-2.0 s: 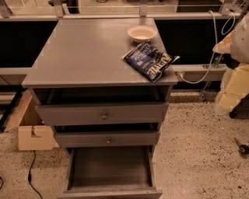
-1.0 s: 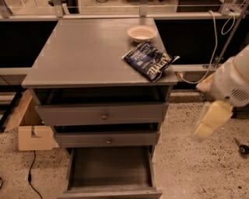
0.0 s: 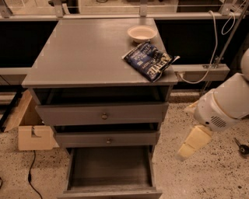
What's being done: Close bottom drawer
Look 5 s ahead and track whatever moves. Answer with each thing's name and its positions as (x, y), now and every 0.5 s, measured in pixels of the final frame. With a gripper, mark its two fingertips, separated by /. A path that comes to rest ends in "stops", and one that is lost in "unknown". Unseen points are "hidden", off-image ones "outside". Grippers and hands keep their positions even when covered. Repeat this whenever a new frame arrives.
robot gripper with yellow fingers: (185, 110)/(179, 159) (164, 138)/(158, 178) (143, 166)/(137, 197) (137, 177)/(130, 197) (135, 181)/(128, 197) (137, 183)/(132, 197) (135, 190)/(133, 197) (133, 196)/(134, 197) (133, 197)/(135, 197) (131, 197)/(133, 197) (130, 195)/(132, 197)

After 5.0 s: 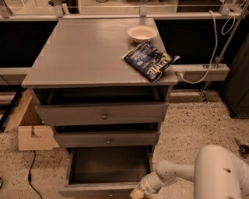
grey wooden drawer: (110, 170) (110, 167) (110, 167) (110, 164) (110, 162) (110, 160) (110, 158) (110, 158) (110, 157) (110, 155) (110, 154)
robot gripper with yellow fingers: (130, 195)/(132, 197) (130, 191)/(132, 194) (130, 189)/(132, 192) (130, 185)/(132, 188) (130, 181)/(132, 184) (130, 178)/(132, 181) (129, 174)/(130, 177) (129, 171)/(130, 174) (130, 168)/(130, 170) (131, 164)/(132, 167) (133, 160)/(133, 162)

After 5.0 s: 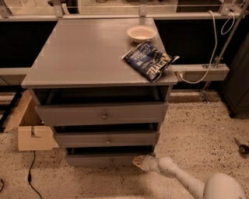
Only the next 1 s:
robot gripper with yellow fingers: (133, 160)/(133, 162) (136, 158)/(137, 160) (139, 161)/(139, 164)

